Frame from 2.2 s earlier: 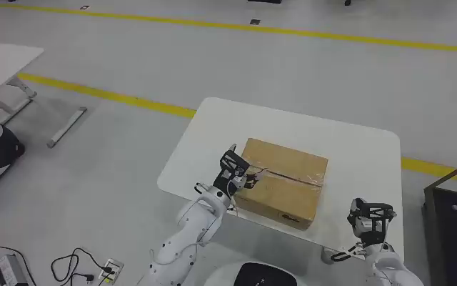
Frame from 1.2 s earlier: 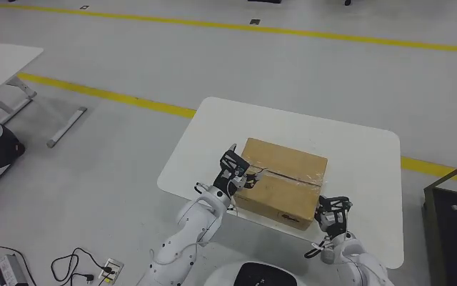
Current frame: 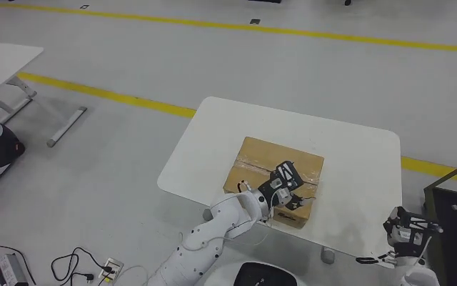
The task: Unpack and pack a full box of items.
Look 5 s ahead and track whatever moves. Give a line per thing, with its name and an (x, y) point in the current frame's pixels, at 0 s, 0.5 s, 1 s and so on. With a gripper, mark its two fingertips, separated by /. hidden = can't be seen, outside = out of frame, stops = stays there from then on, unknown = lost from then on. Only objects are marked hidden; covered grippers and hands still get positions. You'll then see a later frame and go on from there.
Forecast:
clear packing tape strip: (276, 174) (276, 174) (276, 174) (276, 174) (276, 174) (276, 174) (276, 174) (269, 166) (253, 149) (233, 143) (219, 145)
robot's left gripper: (290, 161)/(316, 203) (292, 167)/(320, 207) (306, 166)/(324, 207) (312, 169)/(319, 186) (311, 169)/(321, 193) (309, 171)/(316, 189) (311, 177)/(312, 177) (305, 155)/(305, 156) (267, 126)/(267, 126) (223, 121)/(223, 121) (197, 119)/(198, 119)
robot's right gripper: (394, 207)/(394, 207) (394, 210)/(395, 210) (397, 210)/(398, 210) (397, 209)/(398, 209) (398, 208)/(398, 208) (398, 207)/(399, 207) (398, 207)/(399, 207) (387, 201)/(388, 201) (352, 186)/(353, 186) (319, 180)/(320, 180) (304, 182)/(305, 182)

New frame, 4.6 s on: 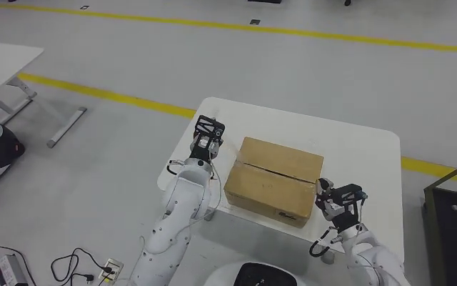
clear packing tape strip: (228, 144) (217, 146) (214, 145) (210, 144) (206, 143) (212, 152) (218, 161) stops
robot's left gripper: (215, 120)/(215, 120) (194, 116)/(195, 116) (188, 115)/(189, 115) (179, 118)/(179, 118) (150, 120)/(185, 125) (128, 123)/(171, 120) (166, 124)/(208, 132) (256, 152)/(289, 183) (267, 156)/(298, 190) (280, 146)/(283, 185) (277, 142)/(276, 177)
robot's right gripper: (314, 180)/(315, 180) (303, 183)/(304, 182) (302, 185)/(302, 185) (300, 185)/(301, 185) (301, 185)/(301, 185) (301, 185)/(301, 185) (310, 179)/(310, 179) (354, 183)/(355, 183) (364, 196)/(365, 196) (370, 202)/(370, 202) (373, 203)/(374, 203)

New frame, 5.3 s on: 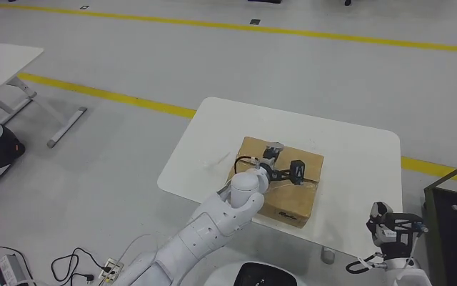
brown cardboard box: (274, 182) (275, 183) (278, 187) (283, 191) (284, 189) (285, 186) stops
robot's left gripper: (278, 141)/(275, 171) (282, 154)/(282, 154) (288, 160)/(288, 160) (293, 140)/(292, 158) (293, 112)/(296, 148) (294, 115)/(294, 149) (297, 110)/(299, 144) (289, 111)/(298, 148) (286, 145)/(297, 189) (292, 159)/(299, 203) (302, 162)/(312, 203)

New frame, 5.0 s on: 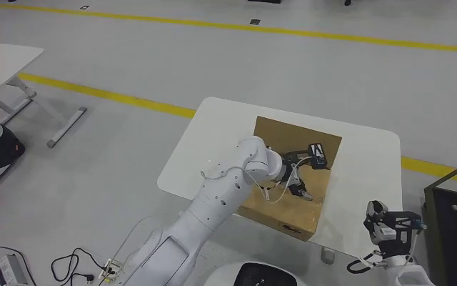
robot's left gripper: (302, 162)/(312, 203) (295, 173)/(312, 206) (285, 176)/(302, 208) (285, 178)/(300, 210) (297, 193)/(298, 196) (296, 189)/(299, 198) (292, 185)/(304, 220) (284, 188)/(295, 221) (290, 187)/(299, 221) (291, 192)/(299, 225) (296, 199)/(298, 206)
robot's right gripper: (368, 201)/(368, 201) (361, 200)/(361, 200) (358, 202)/(359, 202) (356, 205)/(357, 205) (349, 201)/(349, 201) (345, 198)/(345, 198) (351, 200)/(351, 200) (353, 216)/(353, 216) (348, 218)/(349, 218) stops

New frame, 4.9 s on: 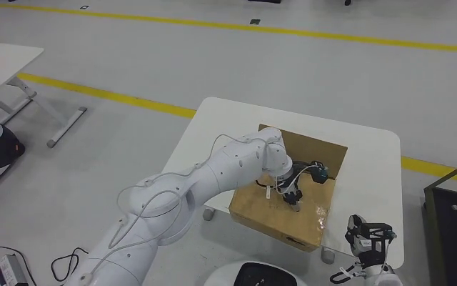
brown cardboard box: (287, 193) (290, 188) (293, 182) (295, 179) (295, 179) (295, 179) (294, 181) (294, 181) (293, 180) (293, 180) (285, 182)
robot's left gripper: (295, 198)/(298, 211) (297, 182)/(298, 187) (310, 176)/(310, 177) (315, 192)/(317, 200) (317, 209)/(320, 238) (308, 220)/(312, 259) (308, 218)/(311, 257) (303, 188)/(309, 224) (303, 177)/(314, 214) (299, 169)/(314, 205) (296, 168)/(313, 201)
robot's right gripper: (349, 216)/(349, 216) (350, 212)/(351, 212) (346, 212)/(347, 212) (356, 212)/(357, 212) (365, 209)/(366, 209) (372, 201)/(373, 201) (340, 210)/(341, 210) (328, 217)/(328, 217) (329, 212)/(329, 212) (356, 204)/(357, 204) (322, 208)/(322, 208)

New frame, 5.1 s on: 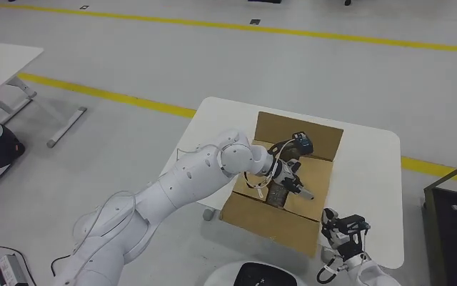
brown cardboard box: (283, 183) (283, 183) (283, 183) (282, 182) (276, 179) (281, 185) (286, 190) (290, 194) (293, 196) (297, 199) (297, 199)
clear plastic bottle: (280, 189) (280, 189) (280, 189) hidden hidden hidden hidden (286, 198) (290, 200) (295, 202) (294, 201)
robot's left gripper: (296, 168)/(313, 201) (265, 147)/(288, 180) (264, 144)/(286, 177) (257, 145)/(270, 178) (257, 143)/(266, 168) (261, 146)/(261, 146) (268, 151)/(268, 151) (270, 154)/(270, 154) (271, 152)/(271, 152) (265, 145)/(266, 146) (234, 127)/(262, 152)
robot's right gripper: (320, 210)/(321, 210) (353, 204)/(354, 204) (352, 204)/(352, 204) (356, 205)/(357, 205) (355, 204)/(355, 204) (355, 206)/(355, 206) (353, 208)/(354, 208) (354, 207)/(355, 207) (346, 198)/(346, 198) (323, 195)/(324, 195) (330, 194)/(330, 194)

